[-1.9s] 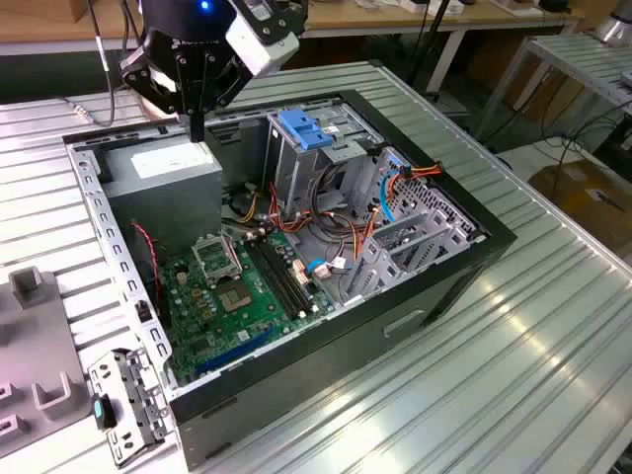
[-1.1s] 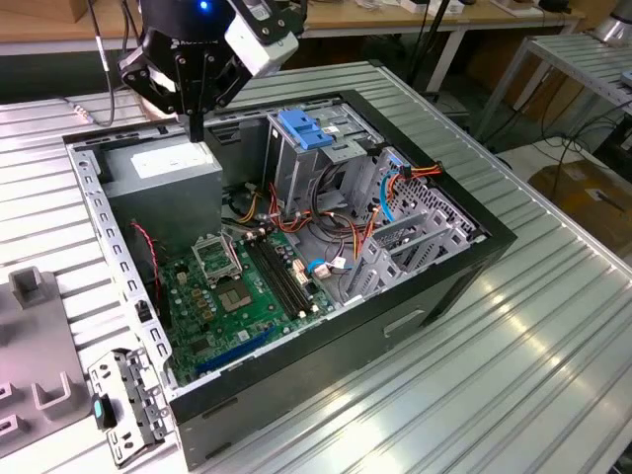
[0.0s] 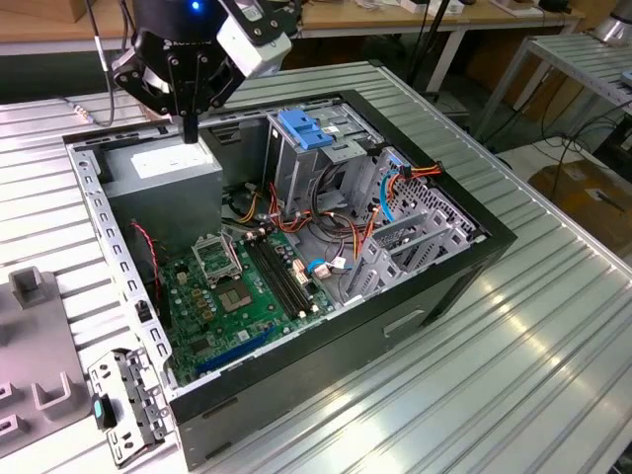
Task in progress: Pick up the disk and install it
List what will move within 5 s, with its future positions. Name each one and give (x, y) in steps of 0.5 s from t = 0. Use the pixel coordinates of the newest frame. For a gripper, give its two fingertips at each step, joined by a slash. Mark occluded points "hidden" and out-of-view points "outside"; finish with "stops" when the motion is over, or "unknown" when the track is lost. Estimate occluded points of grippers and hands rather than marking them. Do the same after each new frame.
gripper: (193, 144)/(193, 144) (191, 144)/(191, 144) (190, 144)/(189, 144) (189, 145)/(188, 145) (188, 145)/(187, 145) (186, 145)/(186, 146) (185, 146)/(185, 146) (184, 146)/(184, 146) stops

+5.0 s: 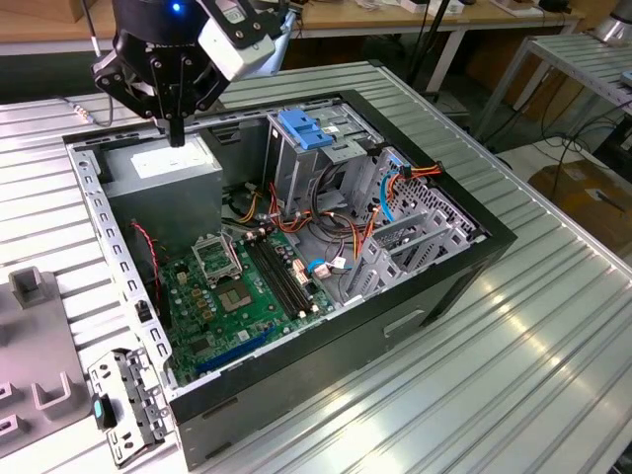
gripper: (180, 147)/(179, 147) (177, 148)/(177, 148) (175, 148)/(174, 149) (173, 149)/(172, 149) (170, 150)/(170, 150) (168, 150)/(168, 150) (166, 151)/(166, 151) (164, 151)/(163, 151) (162, 152)/(161, 152) stops

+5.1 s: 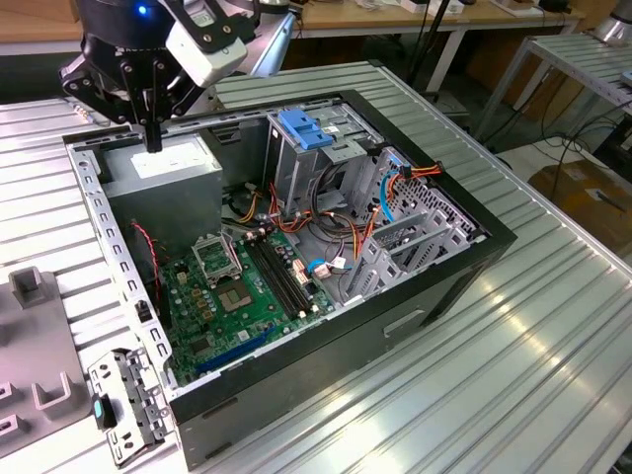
gripper: (157, 153)/(157, 153) (155, 154)/(155, 154) (153, 154)/(153, 154) (151, 155)/(150, 155) (148, 155)/(148, 155) (144, 156)/(144, 156) (140, 157)/(140, 157) (135, 158)/(135, 158) (131, 158)/(130, 158) (127, 157)/(126, 157) (122, 157)/(121, 157)

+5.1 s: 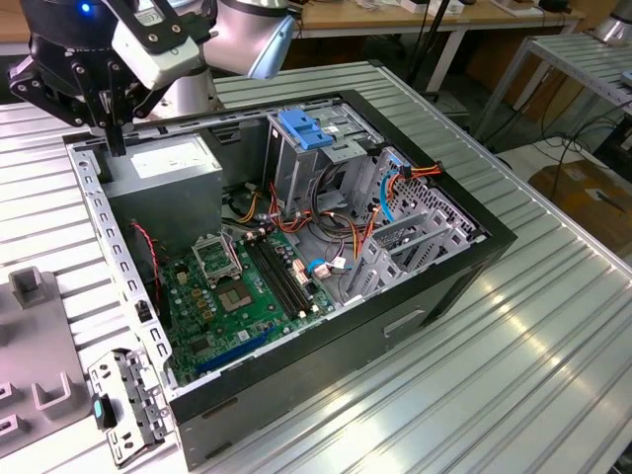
gripper: (121, 157)/(120, 157) (117, 158)/(116, 158) (113, 159)/(112, 159) (109, 160)/(108, 160) (103, 161)/(102, 161) (98, 162)/(97, 162) (90, 164)/(89, 164) (82, 166)/(81, 166) (75, 168)/(74, 168) (70, 169)/(69, 169) (65, 170)/(64, 170)

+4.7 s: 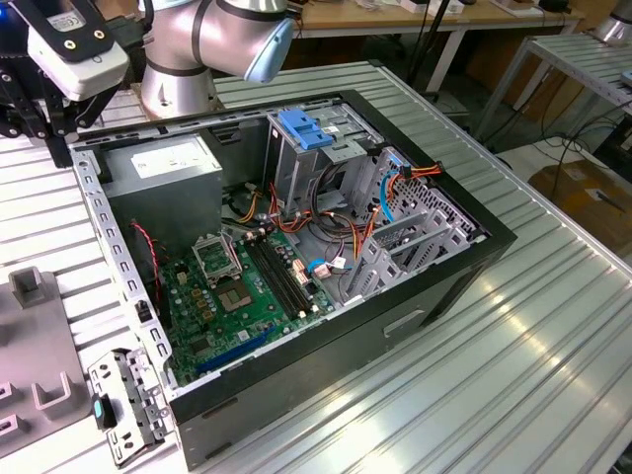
gripper: (68, 169)/(67, 170) (63, 171)/(62, 171) (58, 172)/(57, 172) (51, 173)/(50, 173) (46, 175)/(45, 175) (37, 177)/(37, 177) (29, 178)/(29, 179) (19, 181)/(18, 181) (12, 183)/(11, 183) (2, 184)/(2, 184) outside

